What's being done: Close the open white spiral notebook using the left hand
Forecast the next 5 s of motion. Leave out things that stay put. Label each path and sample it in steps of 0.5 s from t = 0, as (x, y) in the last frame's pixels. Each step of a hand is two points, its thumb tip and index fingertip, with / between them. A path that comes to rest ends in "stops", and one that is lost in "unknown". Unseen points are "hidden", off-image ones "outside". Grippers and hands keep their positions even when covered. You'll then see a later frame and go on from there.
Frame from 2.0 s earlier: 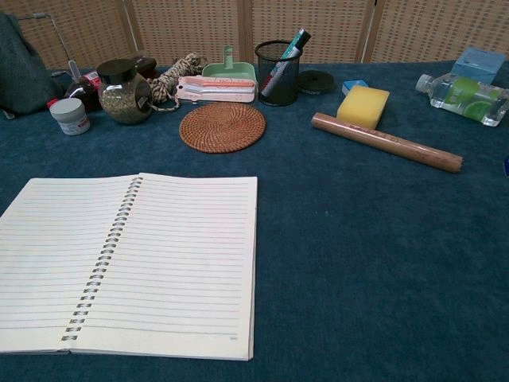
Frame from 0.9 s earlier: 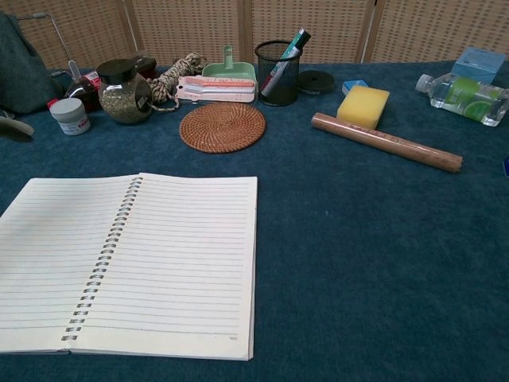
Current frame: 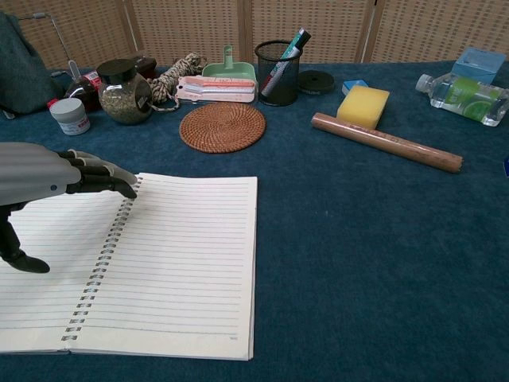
white spiral notebook: (107, 262) (102, 264) (64, 283) (27, 308) (20, 313) (20, 313) (20, 313) (20, 313) (20, 313) (24, 310) (25, 309)
left robot hand: (49, 269)/(135, 197) (26, 310)/(123, 234) (0, 331)/(86, 250) (0, 350)/(47, 268) (0, 332)/(21, 250) outside outside outside outside outside outside

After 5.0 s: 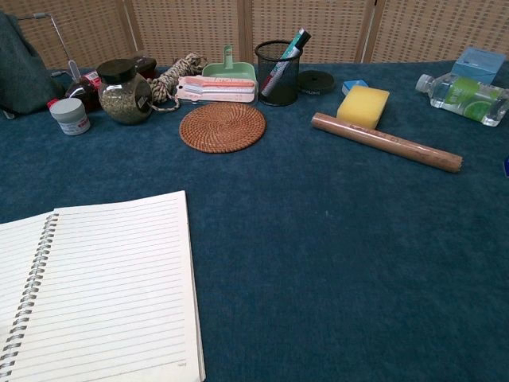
white spiral notebook: (25, 309) (30, 285) (46, 275) (86, 263) (127, 241) (133, 246) (160, 239) (185, 246) (190, 251) (190, 246) (190, 244)
left robot hand: outside outside outside (0, 279)/(0, 267) (0, 247)/(7, 241) (21, 268)/(39, 270) (73, 240)/(138, 239) (122, 198)/(223, 177) (148, 171)/(248, 116) (157, 181)/(243, 122) (149, 172)/(220, 110)

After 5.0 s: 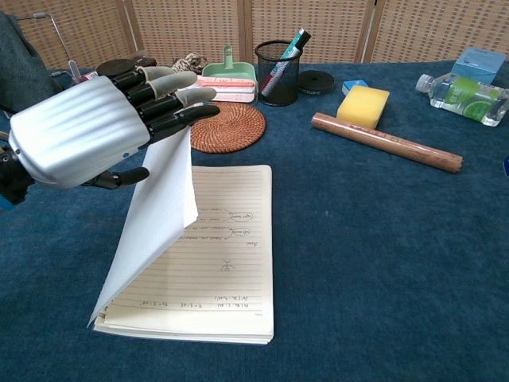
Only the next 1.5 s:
left robot hand: (149, 172)/(220, 110) (185, 177)/(257, 111) (177, 189)/(244, 123) outside

